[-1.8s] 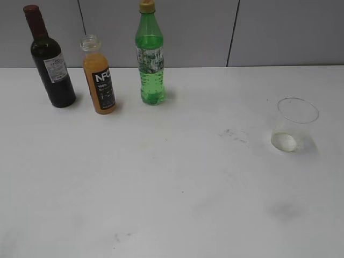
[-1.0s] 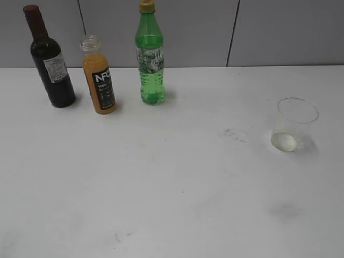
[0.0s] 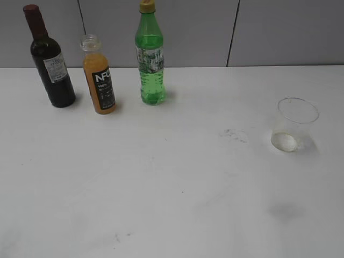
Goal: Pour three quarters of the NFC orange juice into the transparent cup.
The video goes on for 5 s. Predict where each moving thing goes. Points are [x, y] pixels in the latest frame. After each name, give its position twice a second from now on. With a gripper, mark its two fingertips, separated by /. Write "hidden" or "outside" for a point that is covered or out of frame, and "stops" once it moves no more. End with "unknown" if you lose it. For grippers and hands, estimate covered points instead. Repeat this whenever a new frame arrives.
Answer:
robot's right gripper: outside [342, 138]/outside [319, 148]/outside [323, 137]/outside [325, 137]/outside outside outside [305, 137]/[341, 131] [287, 155]/[320, 149] [279, 136]/[311, 131] [270, 126]/[299, 122]

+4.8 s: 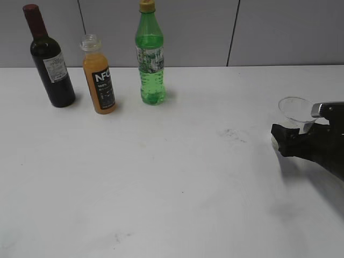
transparent cup: [294, 123] [292, 122] [290, 120] [285, 118] [251, 120] [192, 128] [151, 133] [136, 143] [138, 142] [141, 138] [141, 138]
robot's right gripper: [275, 129]/[305, 125] [262, 119]/[289, 114] [262, 122]/[289, 116] [264, 122]/[286, 117] [230, 131]/[245, 115] [171, 139]/[179, 114] [125, 146]/[131, 120] [122, 159]/[128, 135] [123, 163]/[130, 137] [156, 159]/[160, 132] [195, 115]/[206, 92]

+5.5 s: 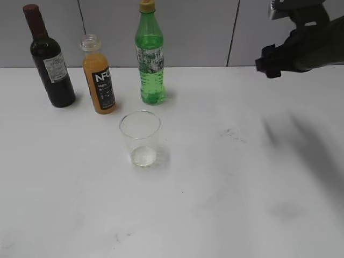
robot's right gripper: [261, 65]/[289, 56] [303, 13]/[337, 8] outside outside outside stops

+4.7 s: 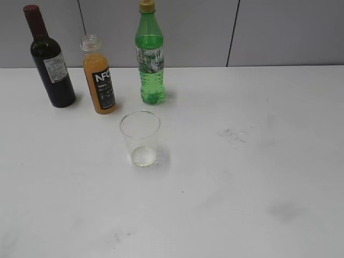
robot's left gripper: outside outside outside outside outside/[15, 61] [20, 68]/[53, 75] [55, 84]/[82, 93] [66, 85]/[93, 93] [74, 86]/[100, 93] [84, 80]/[109, 87] [91, 74]/[115, 80]

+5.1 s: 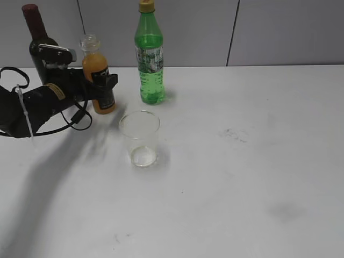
NFC orange juice bottle: [98, 76] [98, 76] [98, 77] [83, 75] [59, 78] [61, 88] [60, 93] [61, 97] [62, 100] [64, 103] [67, 105]
robot's left gripper: [92, 72]/[116, 78] [95, 77]/[116, 82] [98, 76]/[115, 81] [85, 79]/[103, 85] [51, 77]/[74, 83] [59, 84]/[84, 94] [50, 87]/[73, 103] [48, 85]/[69, 105] [53, 86]/[72, 107] [59, 87]/[75, 110] [67, 93]/[81, 117]

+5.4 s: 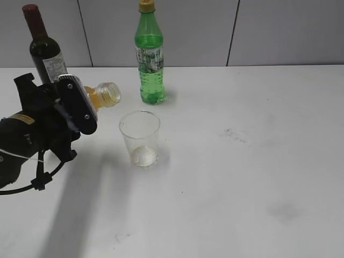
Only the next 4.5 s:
NFC orange juice bottle: [70, 106] [75, 103] [77, 102] [77, 102] [76, 98] [76, 98] [75, 98] [75, 97] [74, 96] [73, 94]
robot's left gripper: [65, 94]/[77, 118] [72, 94]/[84, 118] [74, 91]/[83, 115] [76, 91]/[82, 116] [75, 86]/[81, 111] [74, 87]/[80, 111] [74, 87]/[80, 111] [73, 86]/[79, 111] [73, 85]/[78, 110] [74, 83]/[79, 108]

